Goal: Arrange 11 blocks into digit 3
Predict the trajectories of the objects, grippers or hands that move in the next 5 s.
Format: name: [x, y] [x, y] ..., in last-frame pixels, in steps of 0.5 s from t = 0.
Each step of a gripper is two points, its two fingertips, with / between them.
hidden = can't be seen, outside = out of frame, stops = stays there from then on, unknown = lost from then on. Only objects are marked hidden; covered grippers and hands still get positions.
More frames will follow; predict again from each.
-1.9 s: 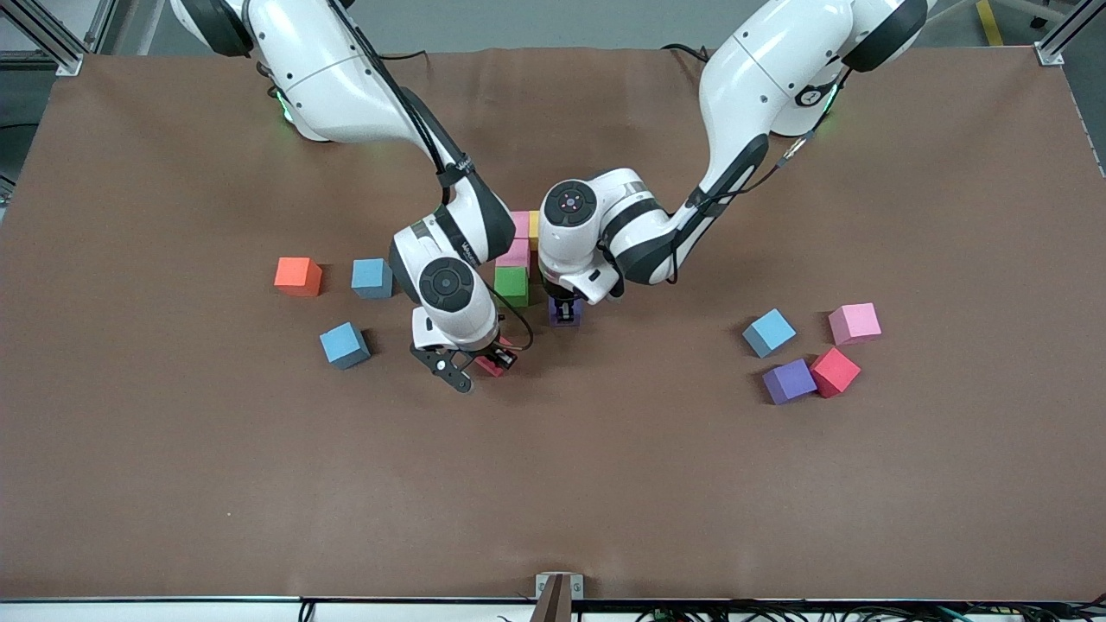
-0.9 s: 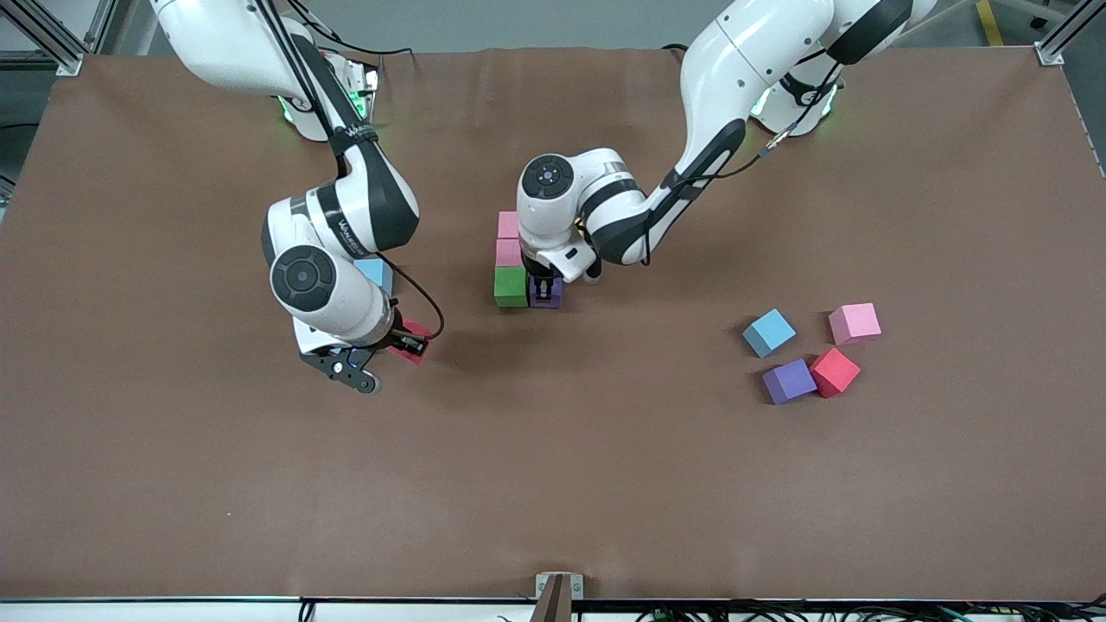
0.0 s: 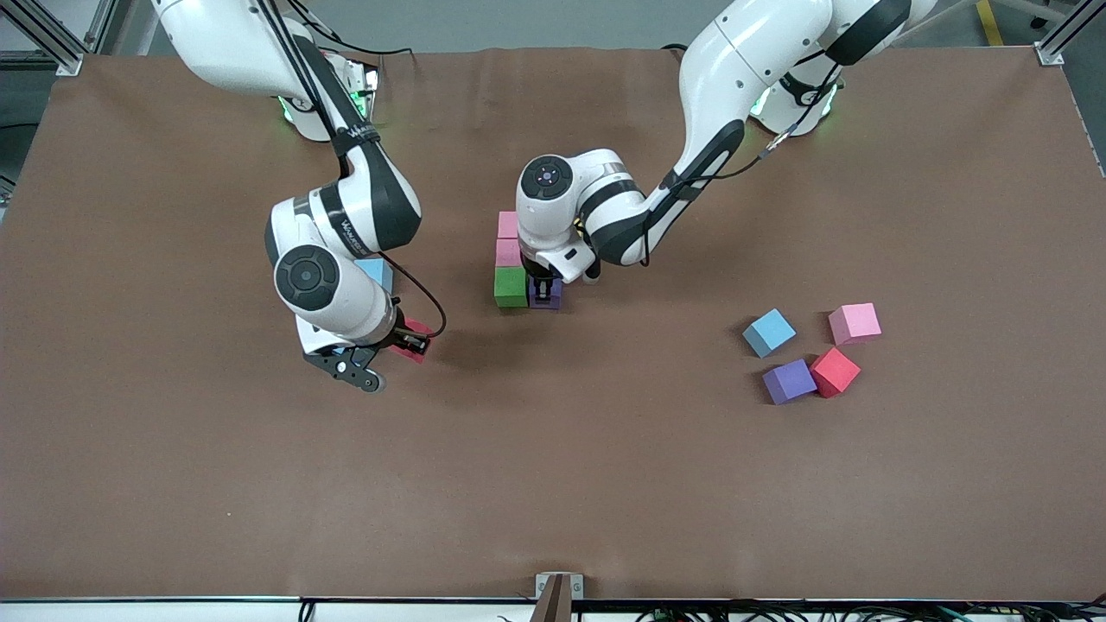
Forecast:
red block: [411, 340] [415, 340] [449, 341] [500, 328] [512, 316] stops
blue block: [769, 332] [769, 332] [769, 332] [769, 332] [769, 332] [769, 332] [769, 332] [769, 332] [768, 333] [734, 331] [677, 327]
robot's left gripper: [542, 298]/[543, 274] [541, 309]/[540, 268] [559, 306]/[561, 262] [648, 339]/[663, 294] [717, 343]/[744, 304] [755, 345]/[786, 313] [771, 345]/[802, 315] [766, 347]/[796, 317] [756, 347]/[785, 320] [746, 344]/[761, 325] [694, 343]/[699, 318]
robot's right gripper: [393, 335]/[417, 347] [395, 336]/[420, 348] [434, 341]/[461, 340] [487, 334]/[513, 331] [499, 324]/[525, 321] [500, 320]/[525, 317] [500, 319]/[525, 317] [499, 318]/[525, 317] [499, 317]/[524, 315] [483, 313]/[528, 313] [449, 326]/[496, 331]

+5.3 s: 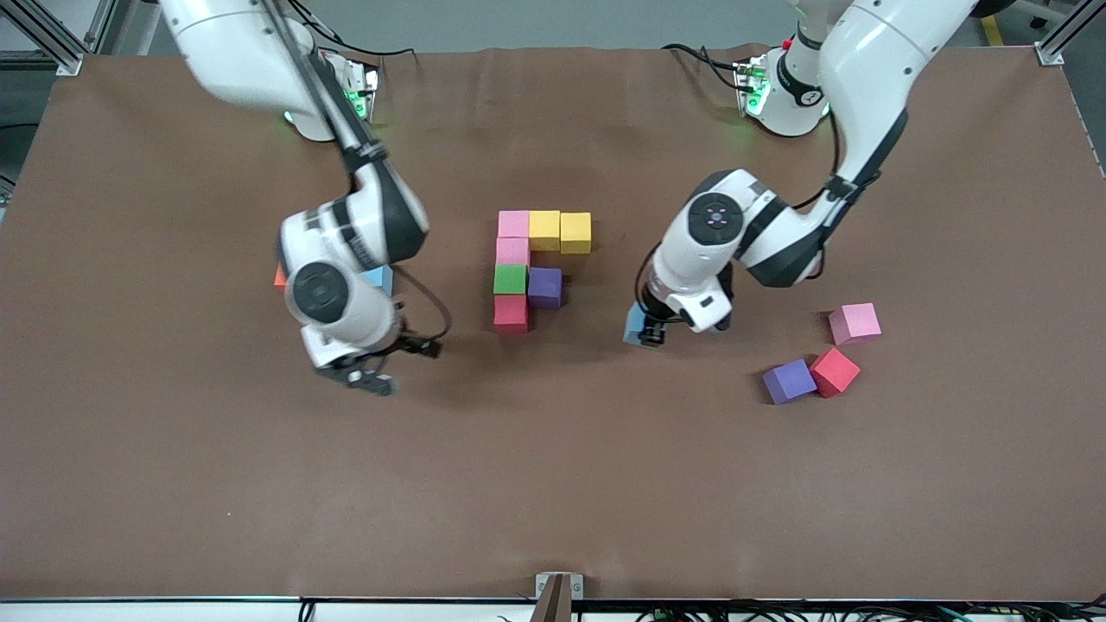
blue block: [643, 325] [612, 314] [582, 303] [578, 297] [576, 291] stops
blue block: hidden hidden [344, 346] [345, 345] [347, 344] [393, 350] [451, 358] [496, 358] [511, 349] stops
robot's left gripper: [643, 337]/[646, 312] [589, 329]/[591, 305] [579, 313]/[580, 289] [579, 305]/[577, 282] [575, 300]/[573, 277] [573, 298]/[571, 274] [579, 304]/[575, 265] [587, 300]/[583, 257] [629, 325]/[636, 279] [702, 366]/[723, 321] [746, 391]/[779, 356]
robot's right gripper: [380, 337]/[426, 352] [284, 330]/[317, 362] [298, 319]/[316, 358] [318, 323]/[337, 361] [329, 335]/[345, 368] [357, 344]/[371, 363] [439, 356]/[464, 365] [485, 359]/[512, 360] [499, 352]/[526, 351] stops

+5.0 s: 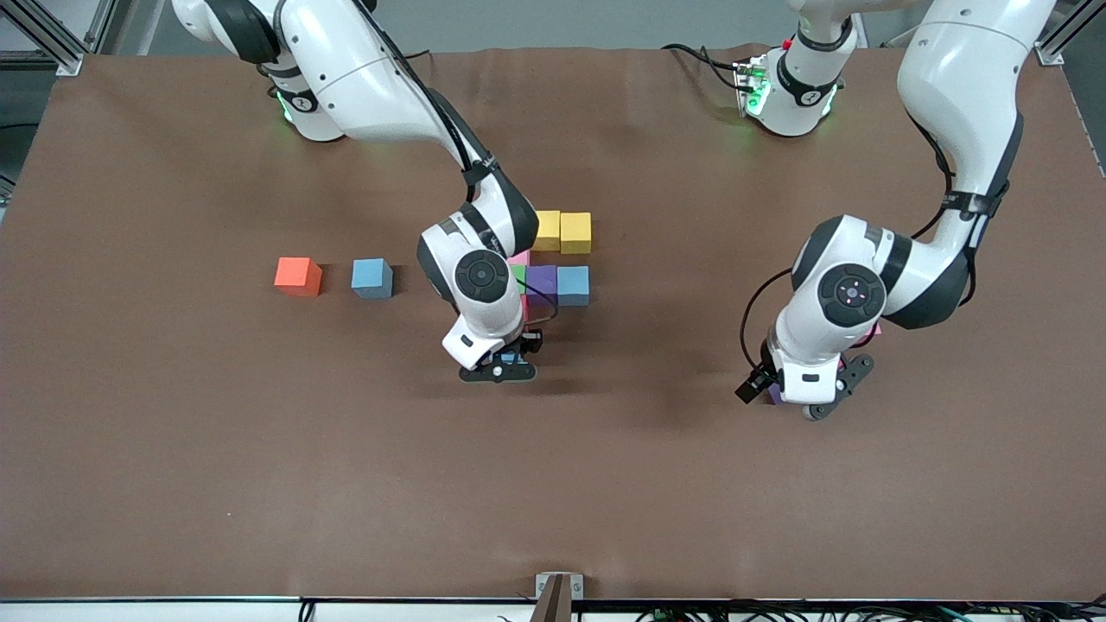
purple block: [790, 382] [790, 382] [790, 382] [790, 382] [790, 382] [790, 382] [790, 382] [790, 382] [788, 382] [772, 384] [709, 376]
robot's left gripper: [747, 391]/[781, 357] [776, 395]/[819, 373] [777, 399]/[823, 388] [780, 397]/[826, 388] [780, 392]/[825, 382] [777, 393]/[823, 383] [775, 393]/[820, 384] [772, 389]/[817, 381] [773, 385]/[804, 379] [766, 386]/[792, 377] [706, 392]/[720, 369]
robot's right gripper: [493, 355]/[520, 354] [496, 359]/[522, 358] [496, 358]/[522, 356] [498, 355]/[525, 353] [497, 351]/[523, 350] [487, 349]/[531, 347] [465, 345]/[514, 343] [330, 354]/[383, 365] [174, 353]/[233, 355] [71, 324]/[140, 326] [45, 322]/[116, 324]

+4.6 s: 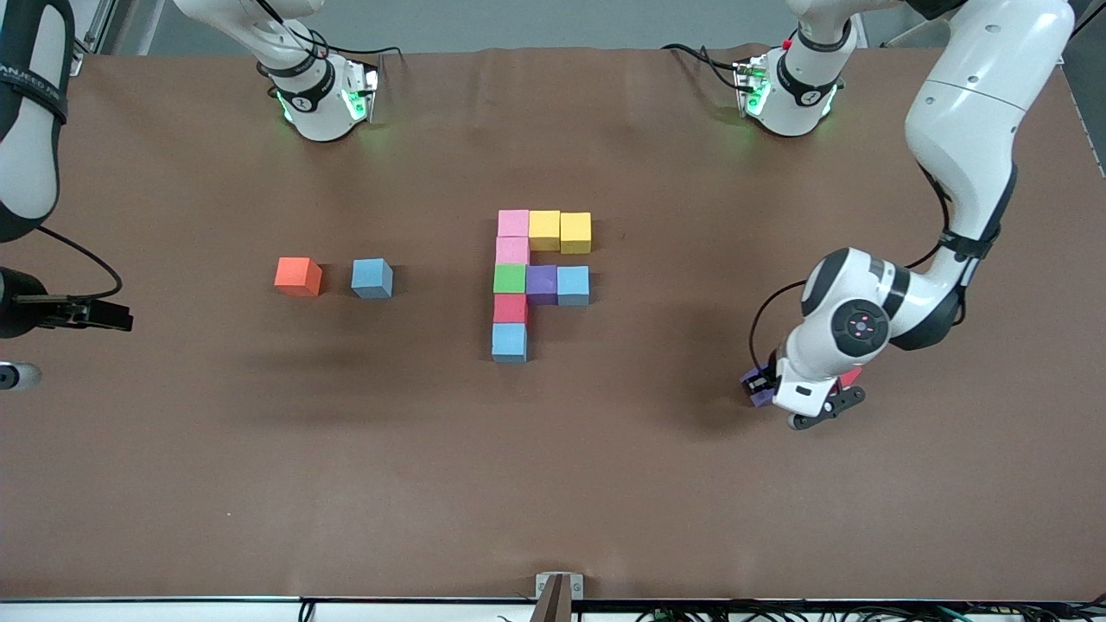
purple block: [767, 385] [691, 374] [616, 363] [570, 360] [552, 353] [546, 347] stops
robot's left gripper: [756, 387]/[780, 376] [688, 391]/[698, 365] [611, 373]/[610, 346] [565, 374]/[564, 348] [549, 363]/[549, 338] [545, 360]/[545, 334] [543, 357]/[542, 332] [542, 357]/[542, 333] [542, 362]/[541, 327] [541, 368]/[539, 325] [549, 357]/[548, 312]
robot's right gripper: [57, 321]/[127, 324] [45, 323]/[116, 324] [38, 304]/[109, 304] [34, 283]/[105, 282] [30, 256]/[103, 253] [32, 213]/[105, 210] [28, 193]/[103, 188] stops

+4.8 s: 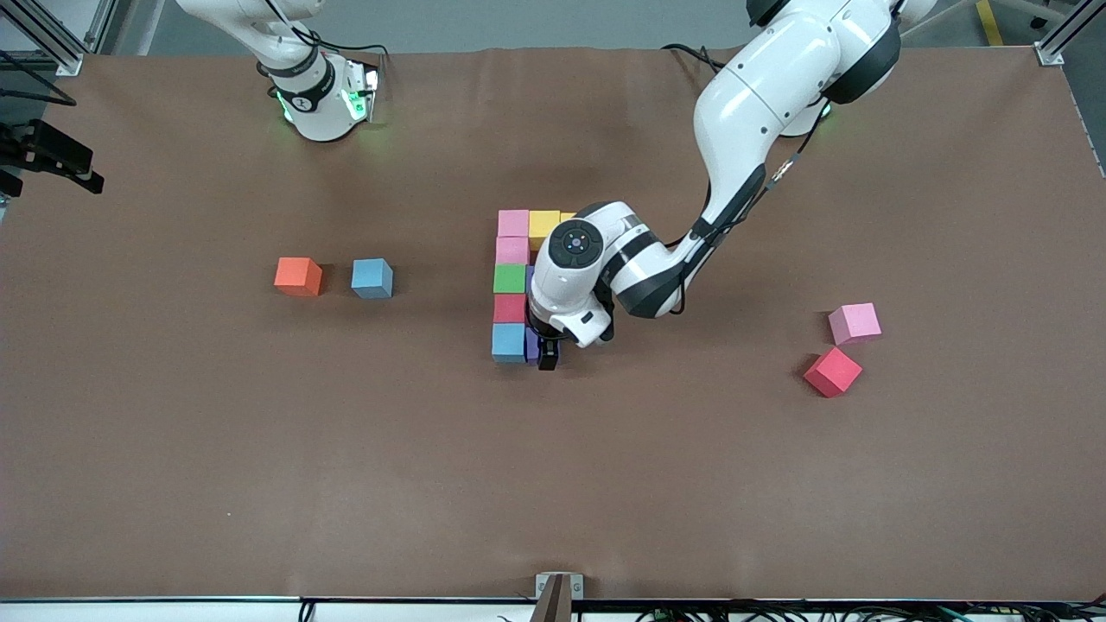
red block: [833, 371] [833, 371] [833, 371] [833, 371] [833, 371] [833, 371] [833, 371] [832, 371] [824, 375] [798, 388] [739, 398]
robot's left gripper: [543, 361]/[542, 318] [595, 351]/[599, 302] [681, 355]/[700, 309] [751, 368]/[778, 328] [798, 377]/[828, 340] [826, 390]/[854, 354] [829, 395]/[855, 359] [830, 392]/[857, 357] [825, 388]/[845, 362] [813, 399]/[825, 375] [743, 413]/[746, 386]

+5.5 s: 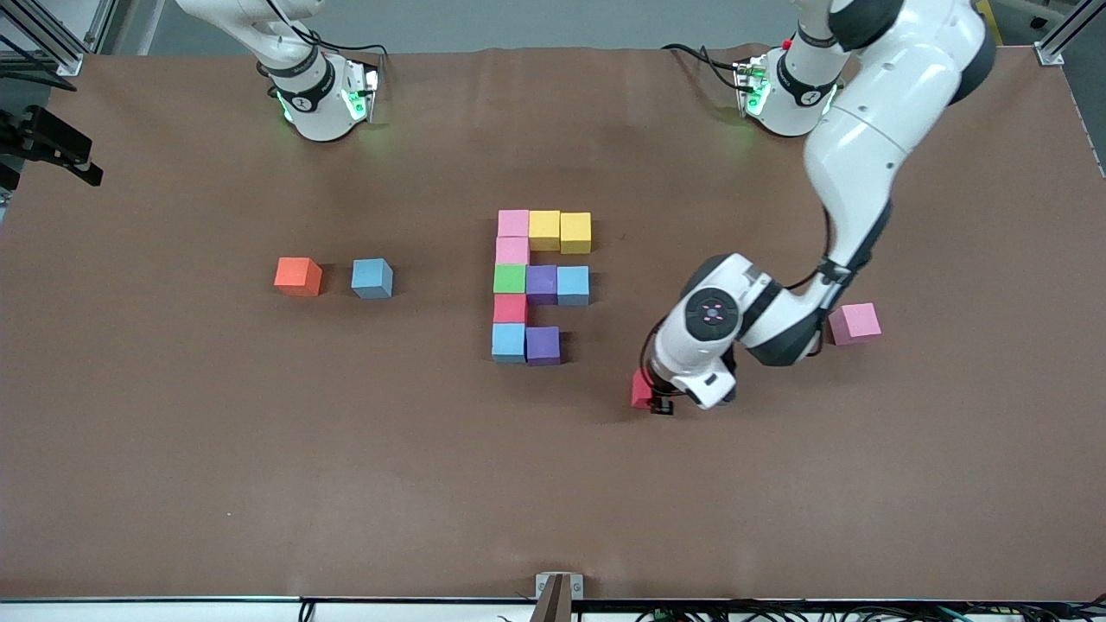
red block: [652, 390] [604, 367] [593, 356] [587, 353] [582, 351] [578, 349] stops
robot's left gripper: [653, 402]/[653, 375] [604, 377]/[605, 350] [594, 368]/[594, 341] [585, 364]/[584, 338] [580, 361]/[579, 335] [579, 361]/[577, 334] [575, 360]/[573, 334] [573, 360]/[572, 334] [572, 371]/[570, 328] [572, 373]/[569, 328] [596, 376]/[602, 326]
robot's right gripper: [20, 183]/[97, 179] [21, 180]/[98, 177] [19, 176]/[96, 173] [23, 172]/[100, 168] [28, 171]/[104, 168] [34, 171]/[109, 168] [35, 170]/[110, 166] [35, 170]/[110, 166] [31, 170]/[107, 166] [21, 158]/[98, 155] [16, 151]/[94, 147]

